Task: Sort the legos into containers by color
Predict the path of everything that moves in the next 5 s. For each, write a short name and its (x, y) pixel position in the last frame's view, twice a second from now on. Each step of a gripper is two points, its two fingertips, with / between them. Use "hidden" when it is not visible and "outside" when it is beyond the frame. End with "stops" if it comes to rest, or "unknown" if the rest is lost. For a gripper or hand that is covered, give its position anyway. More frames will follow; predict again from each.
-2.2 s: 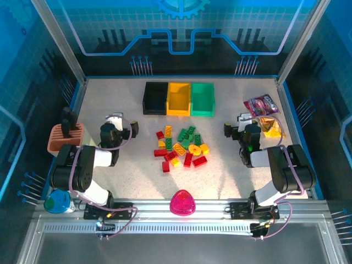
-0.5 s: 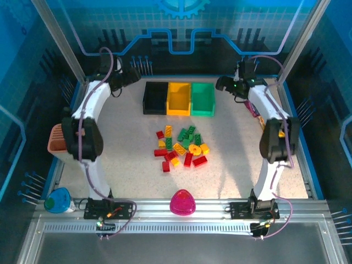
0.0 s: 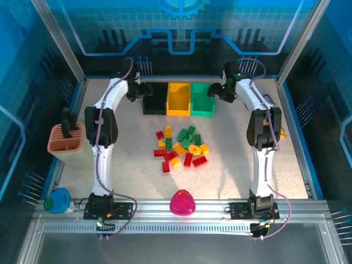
black bin: (156, 98) (157, 98) (157, 107) (156, 112) stops
yellow bin: (179, 99) (180, 99) (181, 107) (180, 113) (179, 110) stops
green bin: (202, 100) (203, 99) (206, 107) (205, 113) (204, 110) stops
robot's left gripper: (139, 99)/(150, 94) (146, 100)/(148, 99) (147, 109)/(149, 108) (145, 115)/(152, 113) (143, 110)/(154, 107) (142, 109)/(154, 105) (135, 113)/(150, 107) (135, 134)/(149, 129) (132, 142)/(146, 137) (132, 146)/(146, 141) (132, 145)/(146, 141)
robot's right gripper: (210, 96)/(222, 100) (211, 104)/(215, 105) (214, 113)/(217, 114) (211, 121)/(217, 121) (207, 114)/(217, 115) (206, 116)/(218, 117) (199, 125)/(211, 125) (198, 136)/(208, 136) (192, 137)/(201, 136) (197, 142)/(206, 142) (199, 141)/(204, 141)

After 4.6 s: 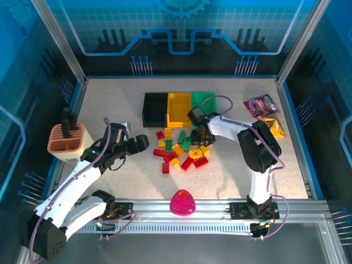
long green brick: (199, 140) (200, 135) (201, 116) (201, 111) (200, 113) stops
long green brick: (181, 137) (181, 137) (181, 137) (181, 137) (181, 137) (181, 137) (181, 137) (182, 137) (191, 126) (202, 111) (203, 114)
robot's left gripper: (132, 146)/(146, 141) (132, 145)/(146, 141) (138, 148)/(151, 145) (144, 151)/(154, 149) (156, 141)/(166, 140) (178, 132)/(186, 132) (179, 134)/(186, 136) (181, 138)/(184, 139) (190, 117)/(194, 119) (204, 107)/(207, 108) (201, 100)/(212, 102)
robot's right gripper: (197, 142)/(206, 142) (198, 138)/(204, 138) (198, 110)/(203, 110) (196, 107)/(209, 107) (199, 120)/(213, 119) (207, 132)/(220, 132) (208, 139)/(221, 139) (209, 140)/(221, 140) (214, 144)/(226, 145) (219, 143)/(231, 145) (218, 146)/(230, 148)

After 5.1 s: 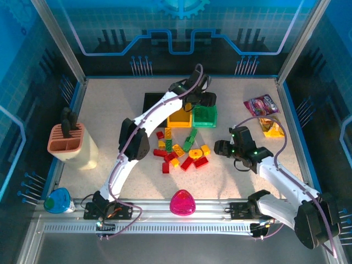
long green brick: (193, 134) (193, 134) (193, 134) (193, 134) (194, 134) hidden (205, 110) (202, 105) stops
robot's left gripper: (201, 99)/(212, 101) (178, 110)/(188, 112) (154, 139)/(163, 140) (148, 143)/(157, 144) (146, 144)/(155, 145) (147, 145)/(155, 145) (146, 147)/(154, 148) (150, 151)/(158, 151) (160, 145)/(168, 146) (170, 142)/(179, 142) (165, 143)/(175, 144)
robot's right gripper: (217, 146)/(229, 148) (201, 141)/(213, 141) (192, 134)/(203, 133) (190, 132)/(199, 132) (192, 135)/(198, 135) (197, 133)/(201, 133) (202, 113)/(207, 113) (200, 104)/(212, 104) (206, 115)/(219, 115) (208, 121)/(220, 122) (208, 124)/(220, 124)

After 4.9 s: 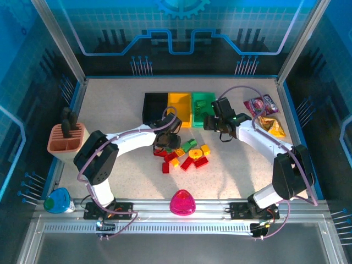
long green brick: (169, 145) (170, 145) (169, 145) hidden hidden (201, 109) stops
robot's left gripper: (166, 143)/(176, 144) (165, 141)/(176, 142) (164, 145)/(172, 146) (168, 144)/(172, 145) (185, 119)/(189, 119) (201, 110)/(205, 110) (204, 103)/(213, 103) (196, 100)/(207, 101) (169, 129)/(177, 130) (152, 146)/(160, 146) (149, 146)/(157, 146)
robot's right gripper: (208, 124)/(220, 124) (209, 124)/(221, 125) (210, 125)/(222, 126) (211, 127)/(223, 128) (218, 137)/(230, 138) (225, 140)/(237, 142) (225, 139)/(237, 142) (219, 141)/(232, 142) (196, 139)/(206, 137) (185, 149)/(196, 146) (182, 148)/(193, 144)

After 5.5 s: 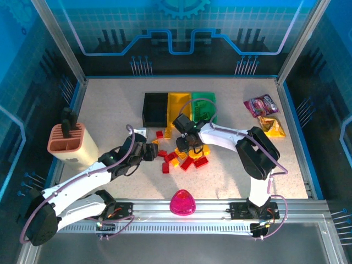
robot's left gripper: (148, 147)/(156, 147) (148, 147)/(156, 147) (147, 147)/(156, 147) (147, 147)/(155, 146) (147, 147)/(155, 146) (147, 147)/(155, 147) (147, 147)/(155, 147) (147, 147)/(155, 147) (147, 146)/(155, 146) (145, 147)/(155, 147) (160, 134)/(171, 134)
robot's right gripper: (182, 147)/(191, 144) (184, 149)/(193, 145) (186, 148)/(192, 145) (185, 144)/(192, 141) (183, 145)/(194, 141) (185, 147)/(195, 145) (185, 147)/(192, 146) (186, 141)/(192, 140) (202, 110)/(209, 110) (196, 106)/(213, 106) (198, 124)/(214, 123)

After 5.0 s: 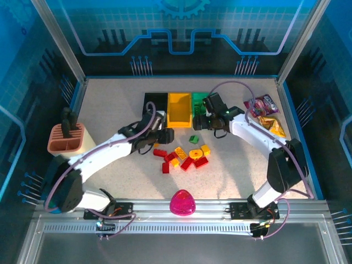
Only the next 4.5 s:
long yellow brick: hidden hidden (168, 133) hidden hidden hidden (178, 107) stops
robot's left gripper: (160, 134)/(171, 135) (164, 132)/(174, 134) (164, 133)/(175, 135) (165, 134)/(174, 135) (168, 138)/(172, 139) (171, 126)/(176, 127) (176, 111)/(181, 111) (169, 109)/(180, 111) (158, 118)/(169, 119) (151, 128)/(161, 129)
robot's right gripper: (197, 124)/(214, 123) (207, 129)/(223, 129) (208, 130)/(224, 130) (208, 130)/(223, 131) (208, 131)/(224, 131) (210, 134)/(226, 135) (213, 135)/(228, 136) (209, 141)/(225, 140) (203, 148)/(217, 146) (202, 148)/(213, 146)

